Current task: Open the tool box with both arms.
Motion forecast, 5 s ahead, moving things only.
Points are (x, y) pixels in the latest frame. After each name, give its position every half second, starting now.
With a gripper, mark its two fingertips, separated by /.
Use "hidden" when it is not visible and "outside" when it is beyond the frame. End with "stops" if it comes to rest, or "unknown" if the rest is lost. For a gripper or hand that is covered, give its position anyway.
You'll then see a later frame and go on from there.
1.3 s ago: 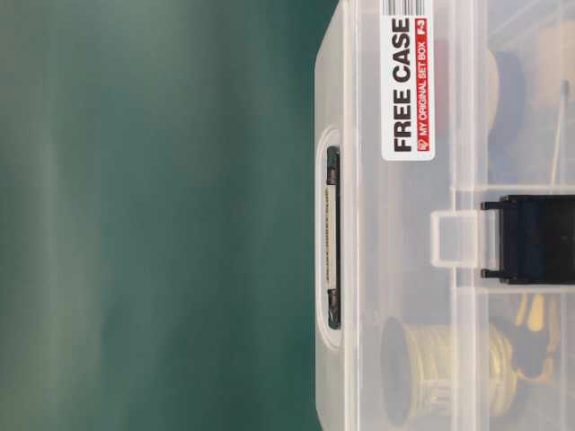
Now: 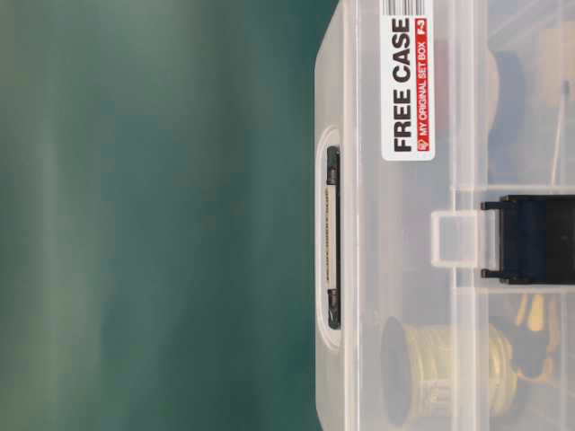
translucent plastic toolbox lid: (392, 229) (390, 229) (380, 230) (330, 229) (304, 233) (282, 236) (280, 238) (289, 238) (300, 238) (312, 238) (317, 238)
left gripper: outside outside outside outside outside outside outside (254, 415)/(249, 417) (266, 404)/(262, 406) outside outside
right gripper: outside outside outside outside outside (249, 28)/(243, 30) (240, 50)/(234, 51) (257, 62)/(251, 63) (271, 63)/(266, 66) outside outside

